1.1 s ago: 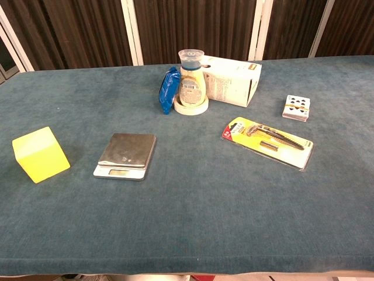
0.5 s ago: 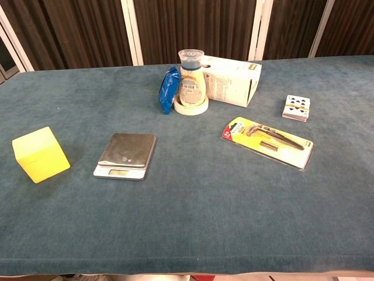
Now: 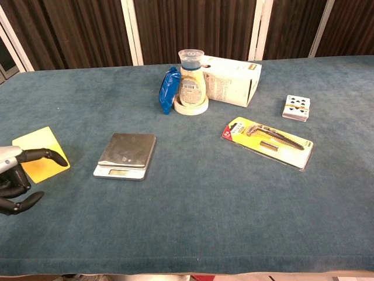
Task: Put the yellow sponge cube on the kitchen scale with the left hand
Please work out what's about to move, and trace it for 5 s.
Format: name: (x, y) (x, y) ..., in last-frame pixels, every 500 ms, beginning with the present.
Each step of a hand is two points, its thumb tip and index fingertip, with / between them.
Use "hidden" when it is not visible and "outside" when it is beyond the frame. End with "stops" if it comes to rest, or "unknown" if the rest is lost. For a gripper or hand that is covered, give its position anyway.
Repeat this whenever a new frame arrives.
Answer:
yellow sponge cube: (41, 154) (41, 154) (41, 154) (41, 154) (41, 154) (41, 154) (41, 154) (41, 154) (51, 141) (76, 110) (115, 121)
left robot hand: (43, 193)/(66, 164) (85, 193)/(103, 166) (84, 196)/(103, 172) (81, 195)/(99, 171) (81, 196)/(100, 172) (84, 196)/(104, 172) (53, 119)/(63, 63) (40, 157)/(55, 108) (51, 150)/(61, 106) (78, 119)/(84, 81) (117, 131)/(125, 95)

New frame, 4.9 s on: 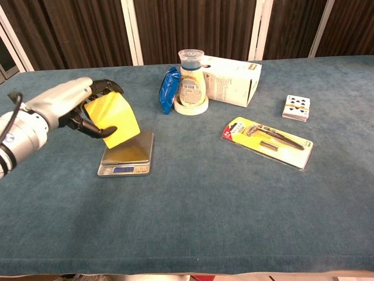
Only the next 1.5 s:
yellow sponge cube: (113, 119) (122, 131) (126, 129) (126, 129)
left robot hand: (116, 128)/(123, 92) (124, 140)/(132, 106) (124, 139)/(133, 95) (35, 134)/(43, 90)

